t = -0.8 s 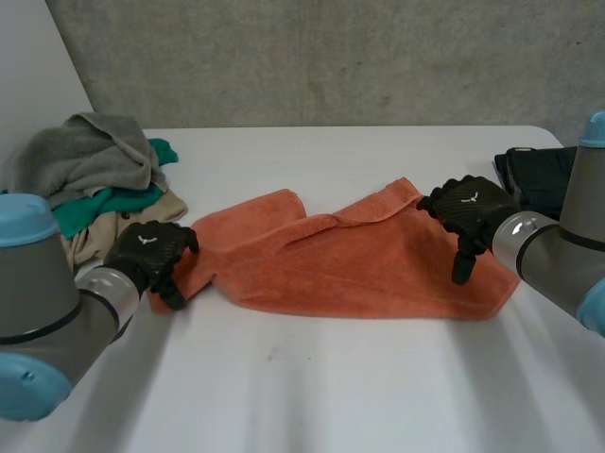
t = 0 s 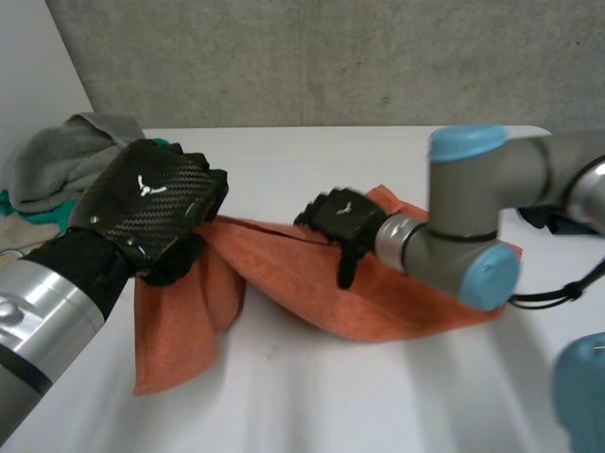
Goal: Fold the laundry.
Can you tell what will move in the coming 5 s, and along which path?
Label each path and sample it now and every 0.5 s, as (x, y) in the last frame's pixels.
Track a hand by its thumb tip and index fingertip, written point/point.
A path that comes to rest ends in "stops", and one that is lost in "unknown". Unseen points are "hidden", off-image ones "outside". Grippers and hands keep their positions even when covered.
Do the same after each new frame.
orange towel: (314, 278) (310, 214) (310, 222) (310, 269) (310, 235) (316, 151) (321, 66) (304, 208) (315, 237) (310, 238) (304, 210)
left black robot hand: (198, 243)/(210, 218) (195, 231)/(215, 200) (199, 285)/(225, 232) (184, 364)/(208, 308) (164, 381)/(184, 341) outside outside (146, 230)/(152, 211) (137, 235)/(142, 215) (128, 226)/(130, 209) (64, 172)/(71, 156)
right black robot hand: (344, 285)/(297, 223) (402, 200)/(375, 155) (428, 211)/(409, 177) (419, 271)/(399, 237) (420, 269)/(401, 236) outside outside (411, 254)/(385, 222) (451, 280)/(431, 223) (448, 256)/(440, 226) (568, 203)/(542, 171)

